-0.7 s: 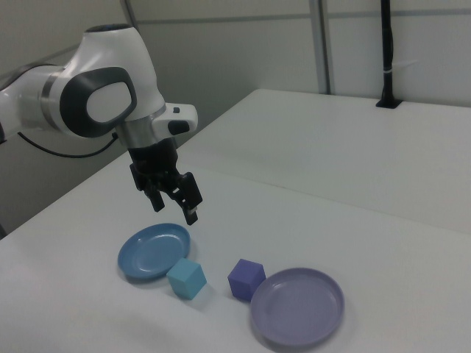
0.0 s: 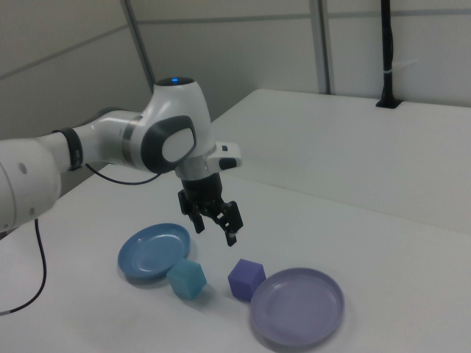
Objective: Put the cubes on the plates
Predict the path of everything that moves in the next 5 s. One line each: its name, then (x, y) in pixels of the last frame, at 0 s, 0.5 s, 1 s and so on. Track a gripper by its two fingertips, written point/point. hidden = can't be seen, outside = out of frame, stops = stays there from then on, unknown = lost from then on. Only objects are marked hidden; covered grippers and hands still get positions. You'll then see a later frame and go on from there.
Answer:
purple cube: (247, 280) (247, 280) (247, 280) (246, 274) (271, 282) (286, 290) (290, 295) stops
light blue cube: (187, 279) (187, 279) (187, 279) (187, 279) (187, 279) (187, 279) (187, 279) (187, 279) (187, 279) (187, 279) (173, 263)
gripper: (232, 244)/(203, 233) (257, 268)/(228, 259) (261, 281)/(232, 272) (256, 282)/(237, 278) (263, 270)/(244, 265) (299, 296)/(275, 288) (285, 266)/(252, 257) (214, 263)/(186, 255) (188, 265)/(160, 256) (192, 276)/(164, 267) (192, 281)/(174, 274)

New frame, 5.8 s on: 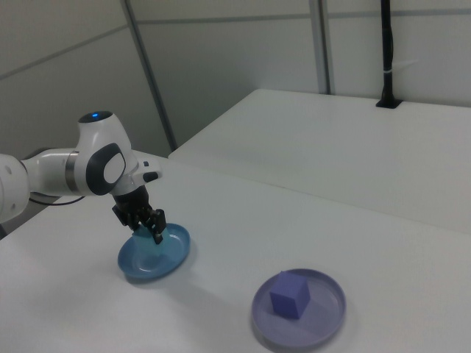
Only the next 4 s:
light blue cube: (151, 239) (155, 245) (158, 249) stops
gripper: (160, 242)/(143, 238) (165, 245)/(142, 238) (170, 222)/(147, 212) (206, 223)/(183, 207) (206, 221)/(181, 206) (212, 217)/(187, 202) stops

